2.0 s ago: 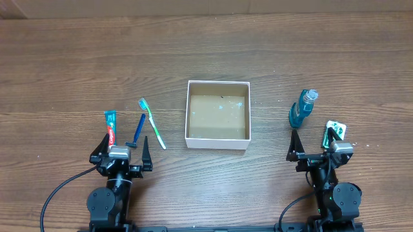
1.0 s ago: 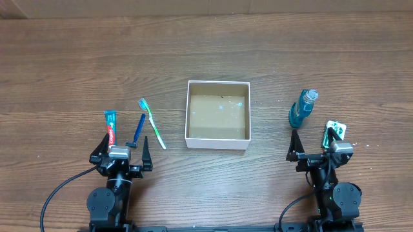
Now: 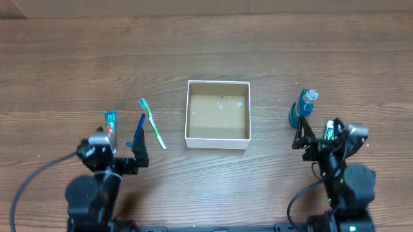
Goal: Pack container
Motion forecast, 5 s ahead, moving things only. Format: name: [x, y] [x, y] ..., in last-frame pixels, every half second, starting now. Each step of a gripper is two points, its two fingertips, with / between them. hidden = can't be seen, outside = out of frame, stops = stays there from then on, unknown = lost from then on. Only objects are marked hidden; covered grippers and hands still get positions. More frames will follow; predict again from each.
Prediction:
blue mouthwash bottle: [302, 110] [302, 110] [302, 110] [302, 110] [302, 110] [293, 103] [248, 84] [209, 100] [206, 100] stops
robot's left gripper: [103, 129]/[141, 130] [106, 110]/[142, 107] [107, 111]/[143, 108] stops
robot's right gripper: [302, 117]/[335, 120] [310, 78]/[342, 87] [304, 94]/[337, 100] [293, 104]/[320, 106] [300, 103]/[313, 104] [299, 104]/[310, 105] [232, 77]/[245, 76] [205, 94]/[216, 94] [197, 95]/[225, 95] [195, 97]/[222, 94] [190, 100]/[217, 97]

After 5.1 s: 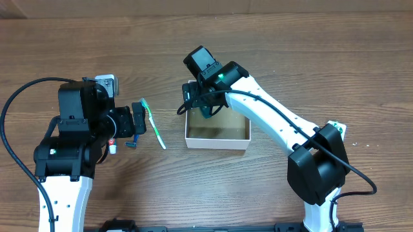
green soap packet: [334, 136] [334, 136] [334, 136] [334, 136] [335, 137] [335, 138] [323, 128] [266, 87] [232, 104] [228, 108] [228, 108]
robot's left gripper: [107, 113]/[143, 110] [107, 113]/[143, 110] [107, 113]/[143, 110] [107, 116]/[143, 112] [107, 116]/[143, 112] [107, 116]/[143, 112] [107, 116]/[143, 112] [107, 115]/[143, 112] [107, 116]/[143, 112] [108, 116]/[144, 112] [122, 124]/[159, 119]
robot's right gripper: [190, 100]/[217, 97] [194, 90]/[226, 85] [339, 64]/[372, 90] [334, 121]/[357, 145] [327, 126]/[353, 143] [327, 135]/[343, 145] [328, 132]/[341, 140] [244, 87]/[260, 87] [226, 101]/[240, 101] [227, 94]/[247, 95] [328, 93]/[362, 112]

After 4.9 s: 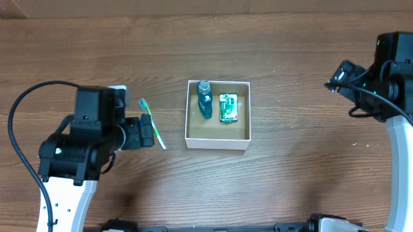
green toothbrush: [152, 123] [152, 123] [152, 123] [178, 114] [203, 105] [214, 113] [214, 117] stops
blue razor: [137, 132] [137, 132] [137, 132] hidden hidden [137, 132] [137, 132] [140, 132] [143, 133] [146, 133] hidden
robot's left gripper: [112, 129]/[150, 126] [150, 130]/[179, 121] [147, 136]/[169, 128] [156, 125]/[157, 125] [188, 91]/[189, 91] [217, 111]/[217, 111] [187, 85]/[216, 101] [109, 125]/[140, 116] [132, 138]/[158, 136] [144, 141]/[146, 141] [197, 104]/[199, 104]
robot's right gripper: [334, 81]/[368, 101] [313, 114]/[344, 130] stops

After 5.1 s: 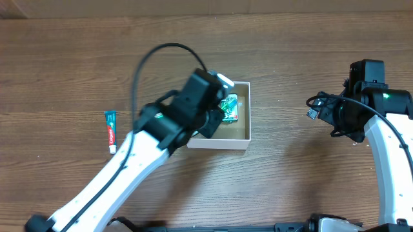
toothpaste tube: [111, 131] [111, 131] [111, 131] [111, 132] hidden hidden [223, 130] stops
robot's left gripper: [208, 108]/[210, 109] [201, 121]/[215, 132] [69, 110]/[103, 96] [101, 148]/[127, 135] [112, 141]/[114, 139] [201, 85]/[203, 86] [212, 112]/[225, 122] [110, 74]/[150, 73] [85, 82]/[124, 73] [97, 157]/[133, 148] [102, 167]/[136, 158]
robot's right gripper: [313, 113]/[344, 129] [313, 113]/[344, 129] [313, 113]/[344, 129] [313, 113]/[344, 129] [313, 113]/[344, 129] [313, 113]/[344, 129] [313, 113]/[344, 129] [289, 78]/[323, 85] [285, 78]/[320, 84] [300, 129]/[333, 139] [296, 132]/[329, 142]

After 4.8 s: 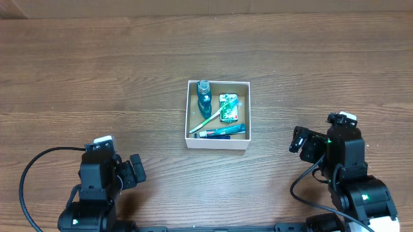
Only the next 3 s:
robot's left gripper: [102, 167]/[136, 158] [102, 167]/[136, 158] [103, 167]/[137, 158] [103, 167]/[137, 158] [107, 162]/[140, 155] [115, 135]/[150, 139] [114, 135]/[149, 139]
robot's right gripper: [297, 130]/[330, 140] [304, 143]/[337, 148] [293, 130]/[326, 129] stops

